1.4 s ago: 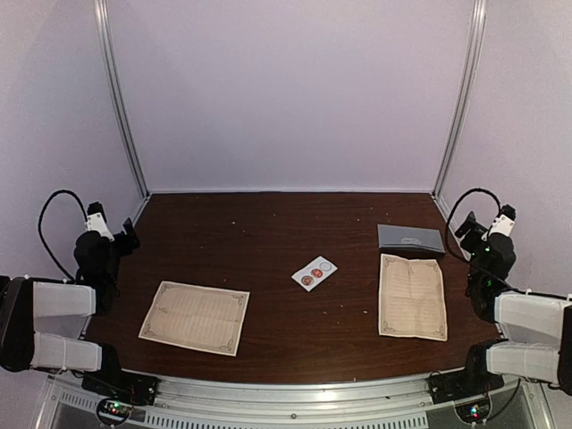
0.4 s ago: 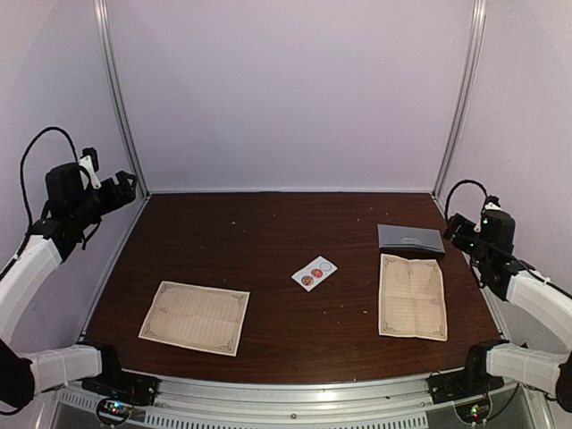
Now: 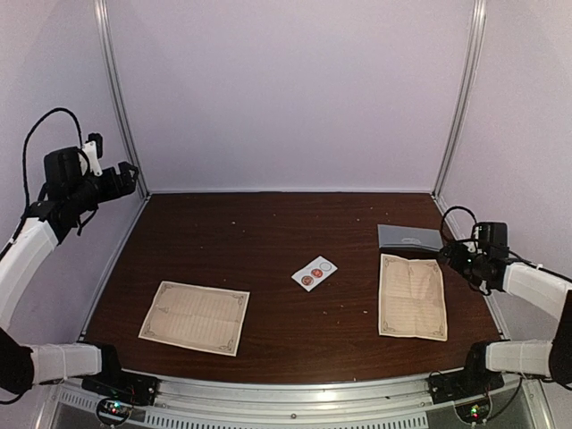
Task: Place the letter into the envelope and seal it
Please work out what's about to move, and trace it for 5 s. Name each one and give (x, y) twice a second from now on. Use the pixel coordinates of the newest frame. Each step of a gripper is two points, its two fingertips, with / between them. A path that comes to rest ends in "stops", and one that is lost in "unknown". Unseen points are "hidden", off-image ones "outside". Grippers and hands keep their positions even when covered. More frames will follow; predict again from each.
creased beige letter: (412, 297) (412, 297) (412, 297) (409, 298) (402, 300) (390, 304) (385, 307) (384, 307) (375, 309) (381, 263) (361, 224)
robot's left gripper: (109, 178)/(137, 170) (92, 182)/(124, 177) (93, 182)/(124, 177) (97, 183)/(128, 178) (100, 185)/(130, 181) (100, 184)/(131, 180) (101, 184)/(132, 181) (103, 185)/(133, 181) (104, 186)/(134, 182) (105, 178)/(133, 173) (202, 164)/(220, 170)
robot's right gripper: (441, 252)/(465, 267) (432, 272)/(446, 285) (432, 275)/(444, 285) (433, 275)/(439, 280) (432, 276)/(432, 276) (424, 277)/(424, 277) (415, 276)/(420, 281) (406, 279)/(411, 284) (398, 282)/(398, 282) (404, 237)/(404, 237) (369, 192)/(369, 192)

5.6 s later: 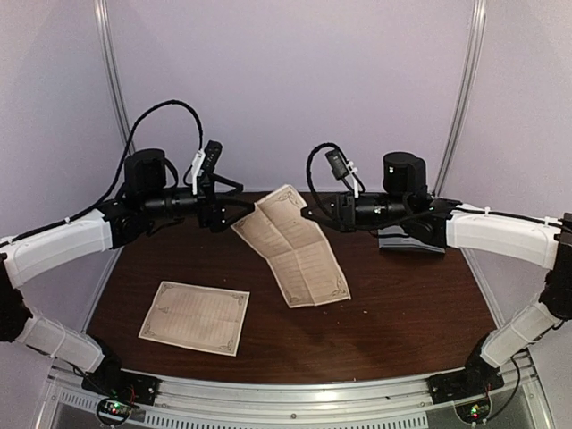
creased beige letter: (293, 249) (290, 256) (287, 264) (287, 267) (287, 267) (286, 267) (287, 266) (288, 265) (289, 264) (289, 264) (286, 253)
robot's left gripper: (242, 188)/(253, 207) (271, 222)/(273, 233) (273, 230)/(273, 230) (274, 231)/(274, 231) (274, 231)/(274, 231) (275, 233)/(275, 233) (275, 233)/(275, 233) (276, 231)/(276, 231) (276, 231)/(276, 231) (276, 231)/(276, 231) (272, 222)/(272, 222)
robot's right gripper: (303, 211)/(303, 211) (301, 222)/(301, 222) (299, 226)/(300, 225) (292, 221)/(292, 220) (290, 210)/(291, 209) (285, 216)/(287, 214) (290, 207)/(290, 207) (304, 191)/(308, 190) (307, 220)/(319, 210) (317, 250)/(325, 243) (322, 254)/(322, 254)

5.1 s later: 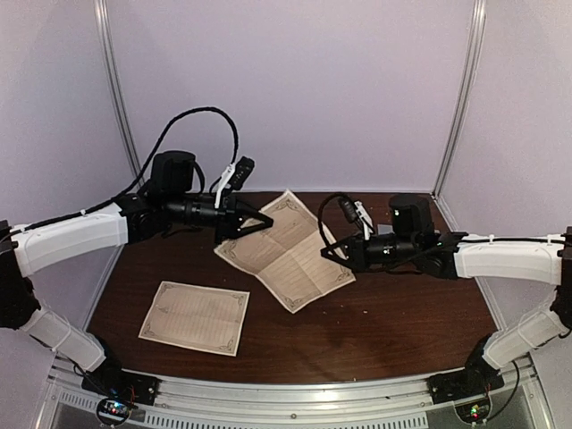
creased beige letter: (286, 251) (315, 247) (307, 255) (302, 261) (303, 261) (299, 260) (295, 259) (293, 261) (293, 264) (318, 228) (317, 209)
robot's left gripper: (271, 220)/(272, 223) (217, 164)/(226, 181) (258, 208)/(266, 224) (279, 234)/(280, 247) (282, 244)/(282, 252) (282, 246)/(282, 246) (282, 247)/(282, 247) (282, 248)/(282, 248) (282, 249)/(282, 249) (257, 206)/(265, 220) (274, 211)/(284, 214)
robot's right gripper: (323, 252)/(323, 252) (332, 238)/(332, 238) (313, 242)/(313, 242) (303, 251)/(303, 251) (303, 250)/(303, 250) (305, 245)/(306, 243) (327, 225)/(332, 216) (309, 249)/(314, 241) (307, 245)/(307, 244) (324, 217)/(324, 217) (339, 186)/(339, 186)

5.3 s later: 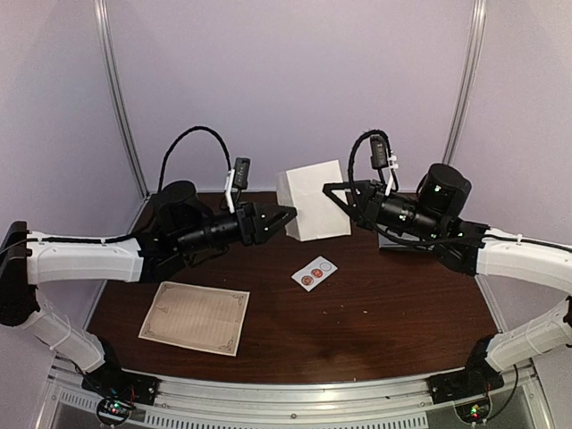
creased beige letter: (315, 200) (308, 209) (307, 213) (307, 216) (309, 213) (311, 213) (313, 217) (312, 222) (312, 227) (287, 223) (225, 205)
robot's left gripper: (286, 210)/(295, 212) (291, 204)/(295, 206) (294, 205)/(294, 205) (293, 206)/(293, 206) (295, 211)/(295, 216) (298, 222)/(298, 222) (299, 227)/(299, 227) (301, 228)/(301, 235) (303, 226)/(303, 227) (281, 205)/(281, 205) (186, 190)/(186, 190)
robot's right gripper: (324, 188)/(324, 188) (310, 200)/(310, 200) (311, 199)/(312, 198) (327, 191)/(334, 185) (311, 211)/(311, 211) (313, 201)/(315, 196) (314, 179)/(314, 178) (313, 179)/(313, 179) (311, 192)/(311, 192) (330, 189)/(352, 185) (405, 218)/(432, 235)

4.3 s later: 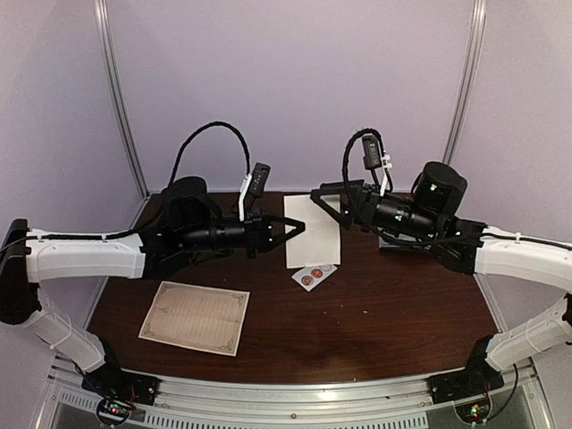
creased beige letter: (312, 231) (250, 213) (197, 197) (202, 201) (200, 198) (198, 200) (197, 203) (198, 207) (198, 208) (200, 208) (221, 210)
grey envelope: (410, 239) (410, 239) (410, 239) (410, 238) (409, 234) (394, 240) (378, 247) (329, 299) (319, 338) (327, 335) (330, 332)
robot's left gripper: (303, 225)/(303, 225) (204, 183)/(204, 183) (193, 195)/(193, 195) (197, 197)/(197, 197) (193, 194)/(193, 194) (193, 194)/(193, 194) (191, 198)/(191, 198) (194, 204)/(194, 204) (194, 204)/(194, 204) (194, 203)/(194, 203) (207, 203)/(207, 203)
robot's right gripper: (312, 193)/(321, 188) (384, 195)/(414, 205) (416, 239)/(437, 260) (416, 240)/(429, 259) (414, 240)/(419, 247) (419, 232)/(419, 232) (409, 219)/(409, 219) (335, 282)/(335, 282) (344, 325)/(344, 325) (353, 324)/(353, 324) (353, 313)/(377, 316)

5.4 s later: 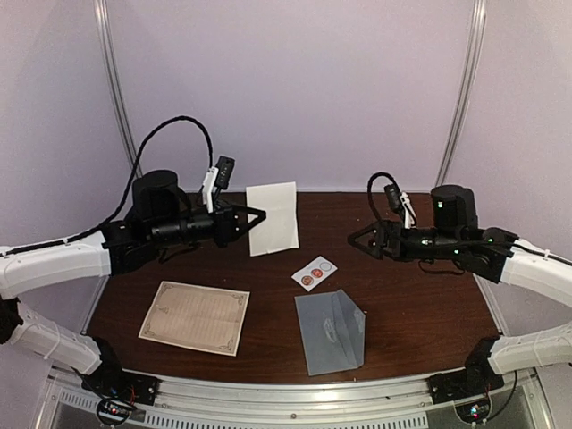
creased beige letter: (273, 218) (311, 239) (314, 239) (324, 255) (347, 300) (351, 308) (353, 316) (353, 320) (351, 319) stops
robot's left gripper: (263, 214)/(263, 214) (302, 234)/(302, 234) (303, 233)/(303, 233) (279, 242)/(289, 246) (283, 306)/(293, 304) (291, 324)/(301, 322) (297, 325)/(304, 323) (300, 324)/(305, 323) stops
robot's right gripper: (348, 240)/(368, 244) (325, 239)/(327, 234) (324, 229)/(323, 228) (335, 238)/(335, 238) (351, 288)/(351, 288) (362, 306)/(362, 306) (363, 310)/(363, 310) (360, 311)/(360, 311) (354, 310)/(354, 310) (345, 309)/(346, 309) (350, 296)/(366, 298)

